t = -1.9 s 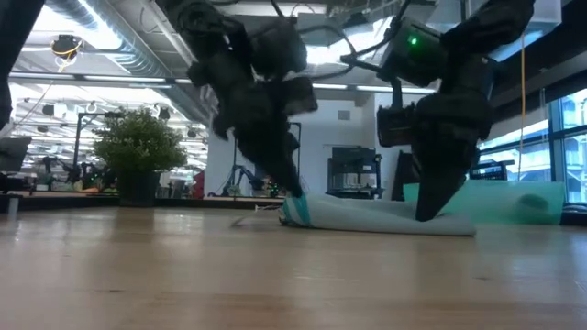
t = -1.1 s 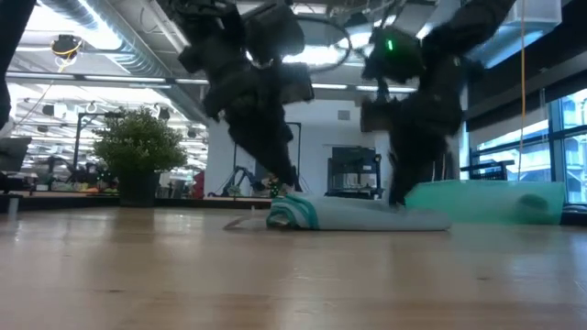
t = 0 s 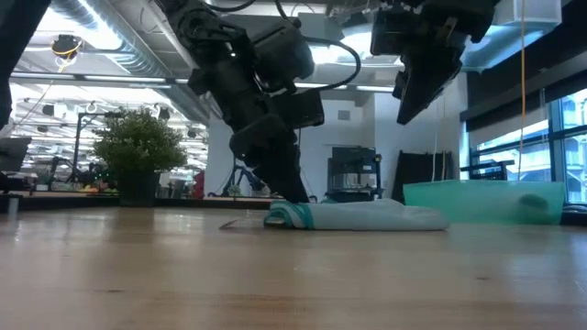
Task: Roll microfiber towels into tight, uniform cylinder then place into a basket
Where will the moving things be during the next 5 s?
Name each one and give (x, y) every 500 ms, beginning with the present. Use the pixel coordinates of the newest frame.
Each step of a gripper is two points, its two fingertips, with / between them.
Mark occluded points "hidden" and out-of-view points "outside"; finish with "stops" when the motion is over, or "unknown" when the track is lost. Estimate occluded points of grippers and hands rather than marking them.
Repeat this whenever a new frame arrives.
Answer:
robot's left gripper: (308, 210)/(308, 210) (308, 209)/(308, 209) (308, 209)/(308, 209) (308, 209)/(308, 209) (308, 209)/(308, 209) (309, 209)/(309, 209) (314, 197)/(314, 197) (296, 140)/(296, 140) (289, 121)/(289, 121) (277, 130)/(277, 130) (256, 138)/(256, 138)
robot's right gripper: (403, 118)/(402, 122) (402, 117)/(400, 121) (401, 117)/(399, 121) (391, 114)/(389, 117) (382, 107)/(380, 110) (385, 115)/(383, 121) (408, 141)/(388, 148) (423, 205)/(403, 205) (421, 243)/(406, 236) (416, 237)/(415, 237) (397, 184)/(396, 185)

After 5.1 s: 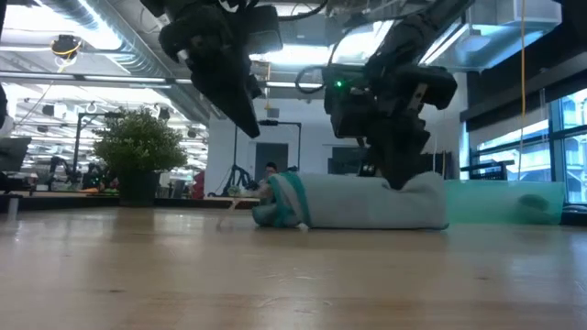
robot's left gripper: (255, 136)/(255, 136) (303, 149)/(303, 149) (309, 161)/(309, 161) (302, 199)/(302, 199) (297, 232)/(297, 232) (296, 234)/(296, 234) (310, 164)/(310, 164) (315, 198)/(315, 198) (311, 197)/(311, 197) (314, 167)/(314, 167) (313, 201)/(313, 201)
robot's right gripper: (395, 186)/(395, 186) (388, 178)/(387, 179) (384, 183)/(384, 183) (385, 185)/(384, 186) (376, 174)/(376, 175) (381, 211)/(381, 212) (379, 214)/(379, 215) stops

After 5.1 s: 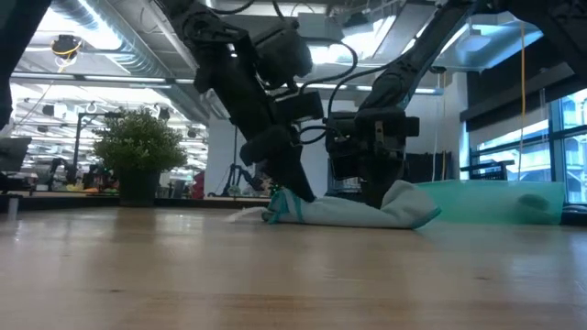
grey towel with teal trim: (352, 209) (352, 208) (351, 207) (355, 207) (359, 206) (362, 205) stops
robot's left gripper: (312, 199)/(312, 199) (307, 220)/(307, 220) (306, 221)/(306, 221) (304, 223)/(304, 223) (304, 223)/(304, 223) (313, 218)/(313, 218) stops
robot's right gripper: (375, 213)/(376, 214) (375, 213)/(375, 214) (374, 208)/(374, 211) (369, 188)/(370, 194) (361, 174)/(363, 190) (391, 140)/(388, 152) (409, 167)/(402, 178) (395, 157)/(389, 168) (393, 155)/(386, 167) (379, 148)/(373, 160) (366, 163)/(357, 183)

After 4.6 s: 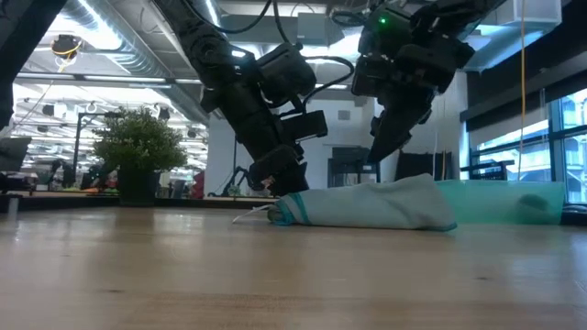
robot's left gripper: (316, 216)/(316, 216) (317, 215)/(317, 215) (317, 215)/(317, 215) (316, 216)/(316, 216) (316, 215)/(316, 215) (317, 215)/(317, 215) (317, 215)/(317, 215) (317, 215)/(317, 215) (317, 216)/(317, 216) (316, 215)/(316, 216) (307, 173)/(307, 174)
robot's right gripper: (376, 149)/(371, 160) (362, 168)/(353, 188) (348, 201)/(339, 213) (354, 220)/(345, 229) (359, 225)/(344, 229) (363, 234)/(355, 234) (359, 232)/(357, 233) stops

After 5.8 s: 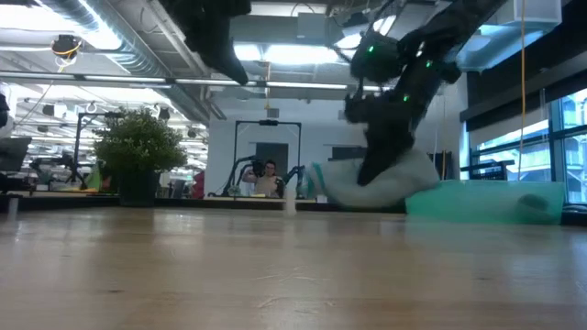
grey towel with teal trim: (371, 181) (413, 167) (450, 163) (461, 198) stops
robot's left gripper: (248, 85)/(247, 82) (247, 80)/(246, 77) (255, 73)/(254, 70) (260, 69)/(260, 66) (260, 69)/(260, 66) (260, 69)/(260, 66) (260, 71)/(260, 68) (233, 8)/(233, 8) outside (170, 34)/(170, 34) (162, 58)/(162, 58)
robot's right gripper: (360, 187)/(361, 188) (417, 142)/(421, 142) (446, 163)/(451, 162) (450, 203)/(455, 203) (440, 205)/(452, 205) (436, 199)/(456, 199) (426, 151)/(435, 150) (377, 55)/(377, 55) outside (431, 35)/(430, 36) (444, 74)/(444, 75)

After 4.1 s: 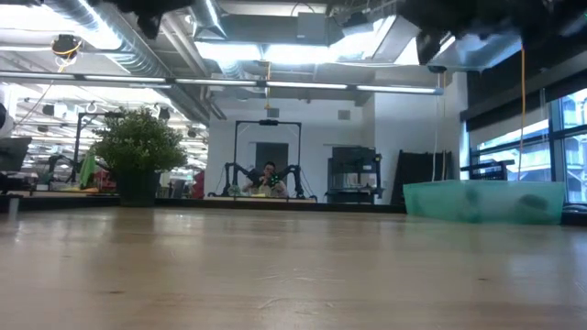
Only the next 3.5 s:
robot's left gripper: outside (168, 40)/(168, 40) (161, 57)/(161, 57) stops
robot's right gripper: (396, 5)/(396, 5) (438, 48)/(438, 49) (440, 76)/(440, 77) stops

